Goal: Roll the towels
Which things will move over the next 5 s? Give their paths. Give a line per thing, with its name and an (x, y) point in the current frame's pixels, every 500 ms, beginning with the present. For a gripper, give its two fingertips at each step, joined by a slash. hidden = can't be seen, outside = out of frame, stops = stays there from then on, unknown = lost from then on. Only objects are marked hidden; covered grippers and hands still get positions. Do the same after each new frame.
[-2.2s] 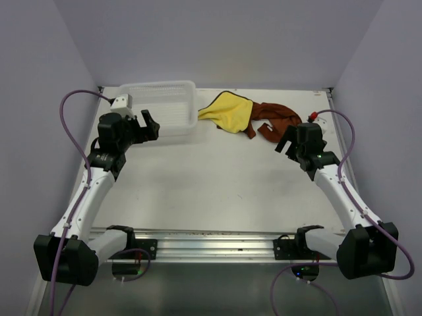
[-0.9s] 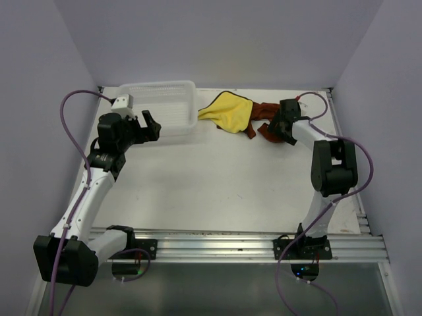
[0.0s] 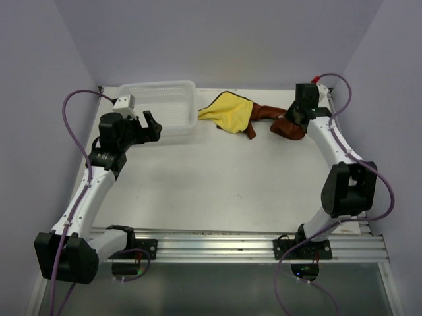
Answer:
brown towel: (272, 122) (274, 118) (286, 105) (289, 114) (290, 129) (290, 144) (289, 147) (288, 151) (289, 158) (287, 159) (285, 162)
yellow towel with black trim: (229, 113) (233, 114) (240, 118) (247, 120) (253, 121) (259, 122) (259, 122) (254, 118) (238, 109) (237, 113) (234, 115)
robot's left gripper: (139, 128)/(161, 127) (139, 128)/(161, 126) (140, 128)/(161, 126) (176, 129)/(195, 131) (236, 139)/(254, 146) (246, 126)/(263, 133) (246, 137)/(251, 140) (239, 121)/(243, 122) (226, 90)/(227, 90) (213, 111)/(232, 114) (221, 137)/(242, 143)
robot's right gripper: (291, 117)/(291, 117) (309, 84)/(309, 84) (318, 57)/(318, 57) (317, 52)/(317, 52) (329, 88)/(329, 88) (322, 111)/(322, 111) (319, 116)/(319, 116) (345, 126)/(345, 126) (351, 130)/(351, 130) (336, 131)/(336, 131) (332, 146)/(332, 146)

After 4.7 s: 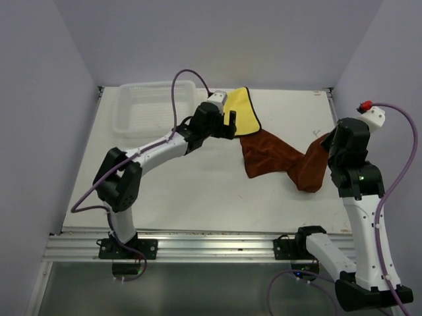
brown towel: (286, 160) (284, 163) (284, 164) (284, 164) (284, 164) (284, 164) (284, 164) (284, 164) (278, 166) (263, 171) (227, 165)
yellow towel with black trim: (235, 115) (234, 115) (233, 115) (233, 115) (233, 115) (233, 115) (233, 115) (233, 115) (232, 116) (229, 120) (228, 123)
robot's left gripper: (215, 125)/(235, 129) (230, 156)/(248, 163) (243, 176)/(256, 182) (251, 177)/(257, 179) (253, 175)/(253, 175) (233, 173)/(234, 173) (250, 168)/(259, 174) (248, 170)/(257, 176) (250, 171)/(250, 171) (218, 153)/(218, 153) (167, 136)/(167, 136)
robot's right gripper: (335, 134)/(335, 134) (329, 151)/(329, 151) (327, 156)/(327, 156) (327, 156)/(327, 156) (327, 157)/(327, 157) (326, 158)/(326, 158) (326, 159)/(326, 159) (325, 160)/(325, 160) (325, 160)/(325, 160) (317, 158)/(317, 158) (311, 142)/(311, 142)

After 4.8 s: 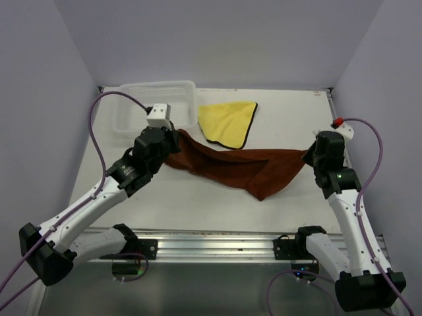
brown towel: (235, 167) (212, 163) (190, 164) (190, 165) (190, 165) (190, 165) (190, 165) (190, 165) (190, 163) (193, 155) (210, 134)
robot's left gripper: (179, 132)/(179, 132) (140, 135)/(140, 135) (141, 146)/(141, 146) (142, 145)/(142, 145) (144, 144)/(144, 144) (146, 144)/(146, 144) (146, 144)/(146, 144) (147, 144)/(147, 144) (147, 144)/(147, 144) (134, 127)/(134, 127) (119, 104)/(119, 104)
robot's right gripper: (310, 151)/(310, 151) (303, 126)/(303, 126) (283, 149)/(291, 151) (263, 156)/(268, 157) (243, 151)/(248, 152) (247, 151)/(250, 151) (246, 154)/(250, 155) (243, 157)/(252, 159) (250, 159)/(250, 159) (289, 135)/(289, 135) (308, 114)/(308, 114)

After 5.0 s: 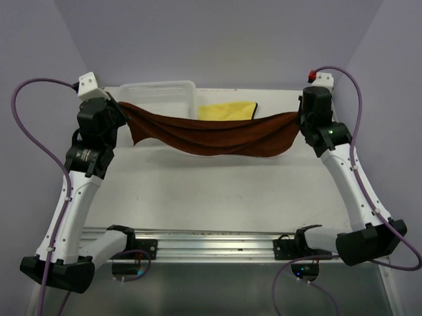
brown towel: (212, 133) (210, 152) (211, 157) (211, 160) (212, 166) (215, 171) (214, 171) (211, 154) (209, 143) (210, 153) (210, 137)
robot's left gripper: (119, 104)/(119, 104) (111, 119)/(111, 119) (124, 123)/(124, 123) (119, 116)/(119, 116) (130, 167)/(130, 167) (132, 174)/(132, 174) (131, 177)/(131, 177) (123, 144)/(123, 144) (105, 120)/(105, 120) (102, 127)/(102, 127) (109, 120)/(109, 120)
robot's right gripper: (309, 113)/(309, 113) (318, 124)/(318, 124) (306, 127)/(306, 127) (309, 120)/(309, 120) (304, 164)/(304, 164) (299, 174)/(299, 174) (299, 174)/(299, 174) (307, 144)/(307, 144) (324, 118)/(324, 118) (330, 123)/(330, 123) (322, 115)/(322, 115)

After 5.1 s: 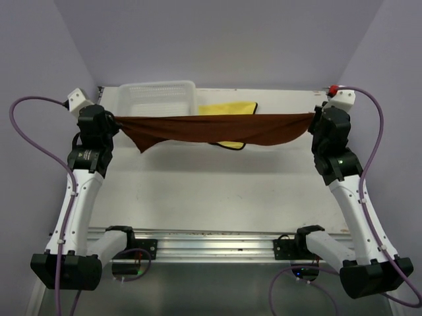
brown towel: (210, 129) (212, 162) (214, 179) (213, 168) (210, 155) (210, 159) (216, 176) (217, 180) (216, 180) (215, 177) (215, 175)
robot's left gripper: (109, 119)/(109, 119) (109, 153)/(109, 153) (116, 165)/(116, 165) (118, 151)/(118, 151) (111, 128)/(111, 128) (112, 147)/(112, 147) (115, 166)/(115, 166) (122, 181)/(122, 181) (123, 175)/(123, 175) (124, 168)/(124, 168) (126, 163)/(126, 163)
robot's right gripper: (323, 115)/(323, 115) (317, 150)/(317, 150) (313, 169)/(313, 169) (310, 155)/(310, 155) (321, 128)/(321, 128) (314, 156)/(314, 156) (311, 173)/(311, 173) (305, 178)/(305, 178) (300, 175)/(300, 175) (298, 164)/(298, 164) (293, 156)/(297, 157)

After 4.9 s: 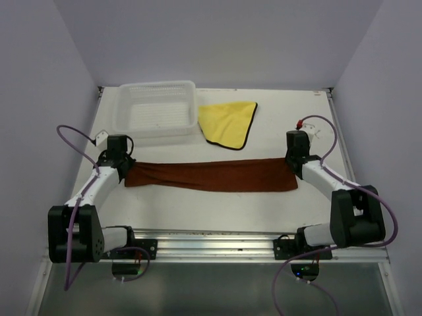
brown towel: (215, 175) (214, 175) (214, 175) (220, 173) (229, 169) (236, 168) stops
robot's left gripper: (125, 163)/(125, 163) (119, 154)/(134, 144) (116, 152)/(133, 143) (116, 152)/(134, 143) (121, 153)/(139, 145) (139, 160)/(157, 156) (143, 177)/(158, 171) (152, 184)/(159, 182) (157, 185)/(157, 185) (150, 182)/(150, 182) (146, 184)/(153, 181)
robot's right gripper: (294, 157)/(296, 158) (293, 154)/(298, 155) (295, 169)/(301, 171) (291, 172)/(293, 173) (307, 161)/(307, 161) (311, 157)/(317, 161) (310, 149)/(320, 155) (295, 163)/(297, 164) stops

